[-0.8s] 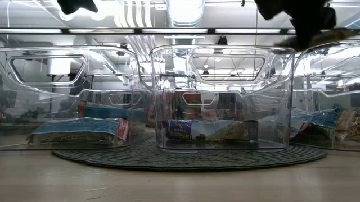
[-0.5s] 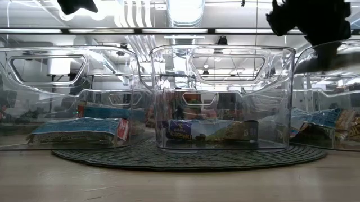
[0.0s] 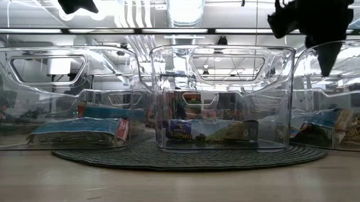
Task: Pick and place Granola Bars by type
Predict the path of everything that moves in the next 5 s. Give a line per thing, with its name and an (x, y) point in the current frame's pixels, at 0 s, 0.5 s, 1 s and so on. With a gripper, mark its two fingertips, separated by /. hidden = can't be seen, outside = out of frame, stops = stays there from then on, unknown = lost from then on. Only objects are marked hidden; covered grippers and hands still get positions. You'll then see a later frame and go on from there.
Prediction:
robot's left gripper: (100, 12)/(100, 12) outside outside outside (102, 8)/(102, 8) (96, 40)/(96, 40) (99, 51)/(99, 51) (97, 55)/(97, 55) (96, 64)/(96, 64) stops
robot's right gripper: (325, 72)/(326, 77) outside/(236, 8) outside outside (265, 13)/(265, 13) (268, 46)/(268, 46) (267, 54)/(267, 54) (269, 56)/(269, 56) (271, 70)/(271, 70) (269, 58)/(269, 58) (273, 51)/(273, 51)

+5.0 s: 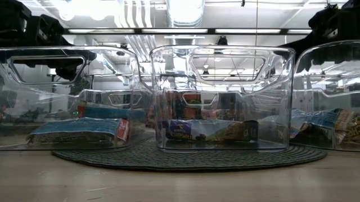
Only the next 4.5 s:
robot's right gripper: (273, 51)/(273, 51) (279, 45)/(279, 45) stops

